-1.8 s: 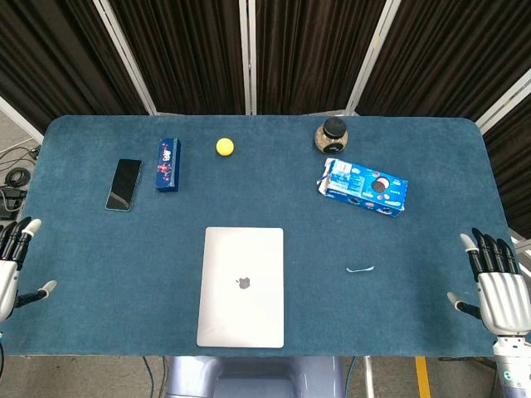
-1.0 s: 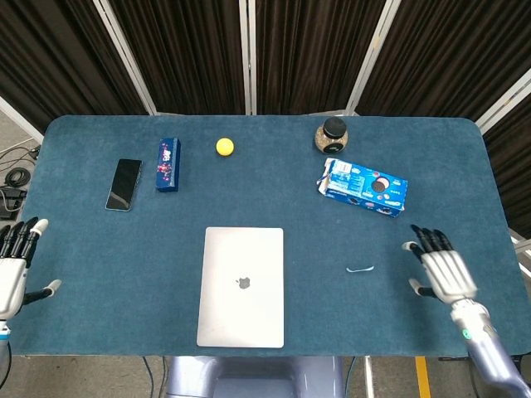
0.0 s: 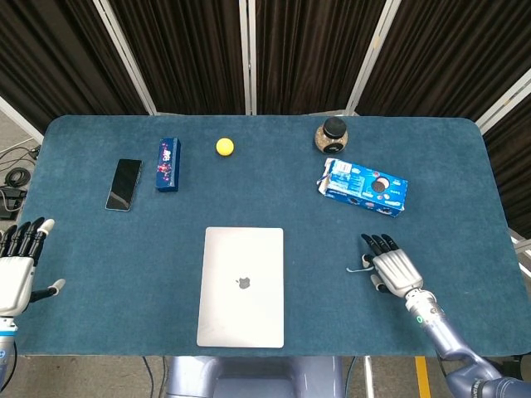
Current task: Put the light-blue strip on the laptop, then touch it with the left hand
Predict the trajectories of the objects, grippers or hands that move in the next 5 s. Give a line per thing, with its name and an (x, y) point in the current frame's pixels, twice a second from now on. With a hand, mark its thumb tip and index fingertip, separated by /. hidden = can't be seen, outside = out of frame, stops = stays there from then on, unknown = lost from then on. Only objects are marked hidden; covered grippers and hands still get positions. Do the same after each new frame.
light-blue strip: (360, 269) (360, 269) (356, 269) (309, 263) (262, 259) (236, 263) (234, 259) stops
left robot hand: (64, 281)/(53, 221) (63, 281)/(52, 221) (65, 281)/(54, 221) (64, 280)/(52, 220) (62, 279)/(49, 219) (61, 279)/(47, 218) (63, 279)/(50, 218) (76, 277)/(68, 216) (118, 278)/(127, 229) (170, 271)/(184, 250) (199, 262)/(210, 258)
right robot hand: (372, 276)/(365, 265) (371, 273)/(366, 267) (366, 269)/(362, 264) (317, 260)/(312, 254) (267, 255)/(259, 248) (241, 260)/(232, 251) (244, 261)/(231, 250) (323, 258)/(305, 227) (392, 270)/(385, 221) (421, 281)/(424, 224) (424, 281)/(428, 224)

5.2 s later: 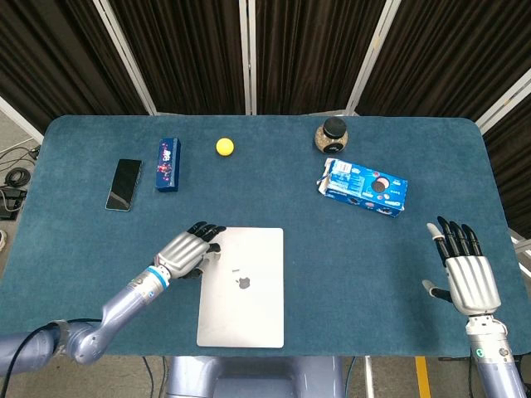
left robot hand: (207, 260)/(217, 258) (221, 265)/(229, 263) (228, 267)/(235, 266) (229, 269)/(236, 269) (228, 271)/(235, 271) stops

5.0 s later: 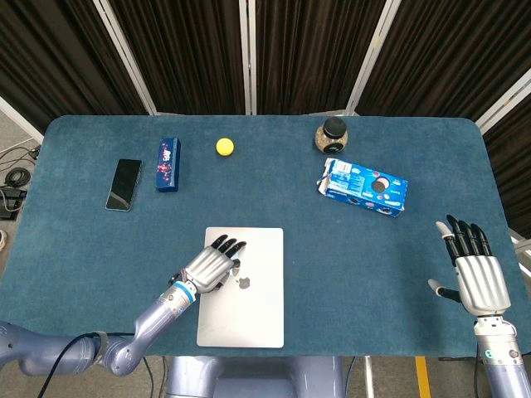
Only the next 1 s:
left robot hand: (229, 274)/(235, 273) (230, 267)/(236, 265) (188, 241)/(203, 201)

